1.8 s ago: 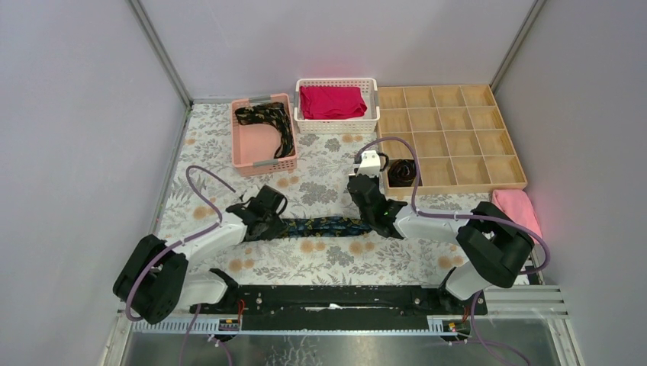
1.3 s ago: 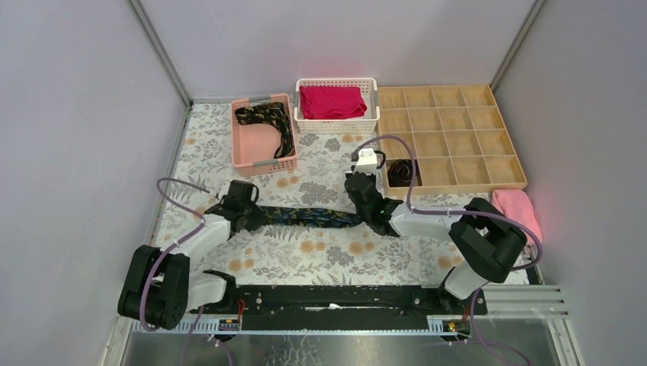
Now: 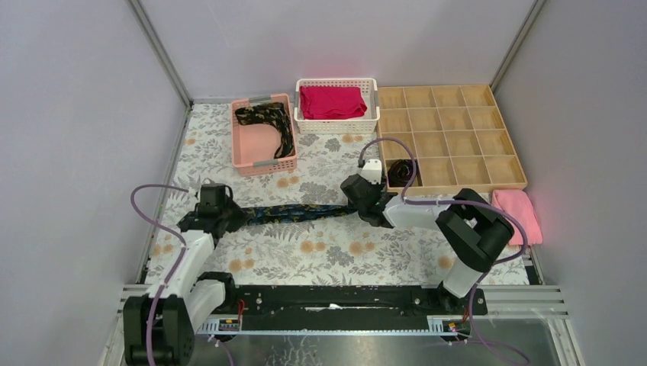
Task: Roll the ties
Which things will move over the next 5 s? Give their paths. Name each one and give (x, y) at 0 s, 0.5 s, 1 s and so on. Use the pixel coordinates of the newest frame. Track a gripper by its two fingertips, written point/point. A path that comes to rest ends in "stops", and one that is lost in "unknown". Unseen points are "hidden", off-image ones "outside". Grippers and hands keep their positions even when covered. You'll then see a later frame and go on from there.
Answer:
robot's left gripper: (248, 216)/(250, 214) (268, 209)/(270, 207) (288, 199)/(291, 197) (301, 198)/(304, 197) (287, 208)/(290, 207) (286, 214)/(290, 213) (285, 222)/(288, 220) (250, 224)/(252, 221) (250, 228)/(252, 225) (252, 229)/(254, 226) (255, 226)/(257, 224)
robot's right gripper: (357, 194)/(375, 195) (349, 167)/(368, 167) (364, 163)/(380, 162) (368, 164)/(382, 162) (366, 165)/(380, 163) (367, 166)/(381, 165) (366, 161)/(381, 160) (365, 164)/(381, 164) (363, 181)/(378, 180) (370, 189)/(373, 189) (377, 174)/(377, 174)

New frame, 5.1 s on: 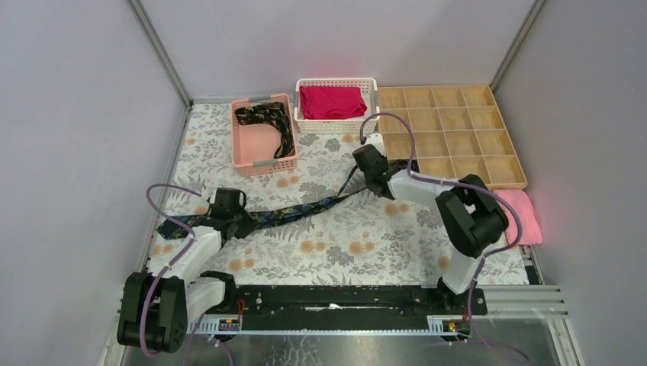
robot's left gripper: (255, 225)/(257, 223) (264, 212)/(266, 210) (303, 193)/(305, 192) (319, 185)/(320, 184) (290, 177)/(292, 176) (303, 180)/(305, 179) (335, 163)/(337, 163) (347, 182)/(349, 182) (346, 193)/(347, 193) (348, 202)/(349, 202) (350, 204)/(350, 205)
robot's right gripper: (379, 174)/(379, 174) (386, 175)/(386, 175) (374, 177)/(374, 177) (348, 190)/(348, 190) (322, 207)/(328, 202) (319, 212)/(331, 203) (342, 204)/(342, 204) (351, 238)/(351, 238) (350, 236)/(350, 236) (363, 220)/(363, 220) (357, 212)/(357, 212)

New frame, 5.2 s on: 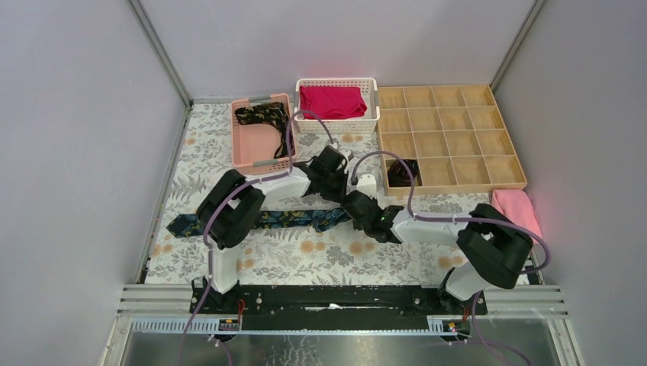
blue floral tie: (262, 219) (262, 219) (256, 219) (249, 219) (259, 218) (273, 216) (277, 215) stops
robot's left gripper: (343, 199)/(344, 199) (302, 174)/(305, 173) (291, 207)/(293, 206) (290, 207)/(292, 206) (291, 211)/(293, 210) (294, 211)/(295, 210) (302, 207)/(302, 207) (358, 199)/(359, 199) (375, 207)/(376, 207) stops
robot's right gripper: (360, 215)/(360, 215) (341, 210)/(348, 209) (310, 224)/(325, 218) (315, 223)/(329, 215) (326, 218)/(328, 216) (347, 197)/(347, 197) (386, 200)/(386, 200) (397, 199)/(397, 199) (395, 197)/(395, 197) (389, 199)/(389, 199) (376, 201)/(376, 201)

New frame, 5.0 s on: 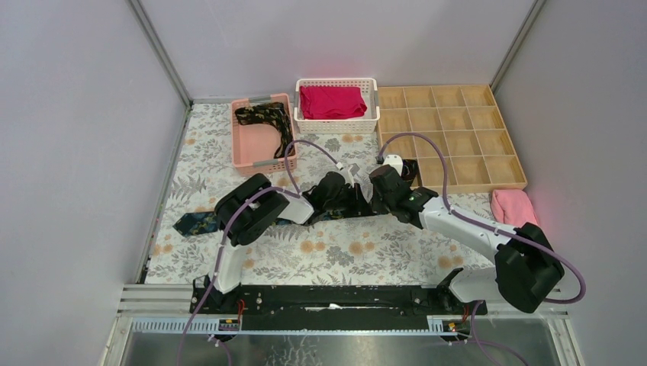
robot's left gripper: (373, 210)/(374, 210) (360, 187)/(361, 187) (347, 206)/(348, 206) (346, 210)/(347, 210) (334, 196)/(335, 196) (330, 199)/(330, 199) (325, 195)/(325, 195) (340, 201)/(341, 201) (361, 210)/(361, 210) (362, 206)/(363, 206) (357, 209)/(358, 209)
robot's right gripper: (377, 201)/(377, 201) (372, 205)/(372, 205) (361, 203)/(368, 202) (353, 206)/(362, 206) (345, 211)/(354, 210) (340, 210)/(349, 210) (338, 201)/(350, 200) (358, 194)/(375, 195) (372, 204)/(391, 206) (367, 203)/(385, 206) (363, 204)/(379, 208)

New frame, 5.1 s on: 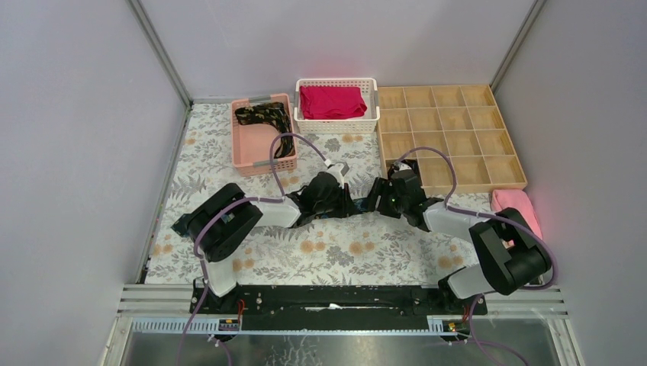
robot's left gripper: (356, 208)/(356, 208) (355, 207)/(356, 207) (349, 192)/(349, 192) (335, 197)/(335, 197) (352, 202)/(352, 202) (350, 205)/(351, 205) (350, 206)/(350, 206) (342, 196)/(343, 196) (343, 210)/(343, 210) (347, 206)/(347, 206) (340, 209)/(340, 209)
robot's right gripper: (362, 204)/(379, 208) (361, 202)/(371, 204) (364, 203)/(366, 203) (365, 201)/(367, 201) (366, 202)/(367, 202) (364, 197)/(366, 198) (356, 197)/(358, 197) (361, 199)/(362, 199) (357, 201)/(359, 201) (347, 200)/(349, 200) (341, 205)/(342, 205)

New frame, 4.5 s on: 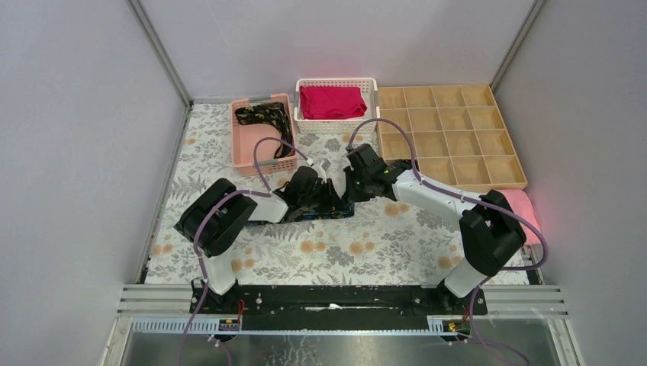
robot's left gripper: (347, 206)/(347, 206) (339, 208)/(339, 208) (314, 197)/(314, 197) (302, 201)/(302, 201) (300, 199)/(300, 199) (296, 199)/(296, 199) (293, 199)/(293, 199) (297, 202)/(297, 202) (328, 205)/(328, 205) (326, 210)/(326, 210) (322, 204)/(322, 204)
robot's right gripper: (346, 200)/(348, 200) (340, 205)/(342, 205) (330, 206)/(335, 205) (316, 207)/(327, 205) (313, 209)/(328, 206) (306, 212)/(324, 209) (303, 212)/(320, 209) (305, 196)/(324, 193) (338, 215)/(357, 214) (334, 206)/(350, 208) (328, 206)/(342, 208)

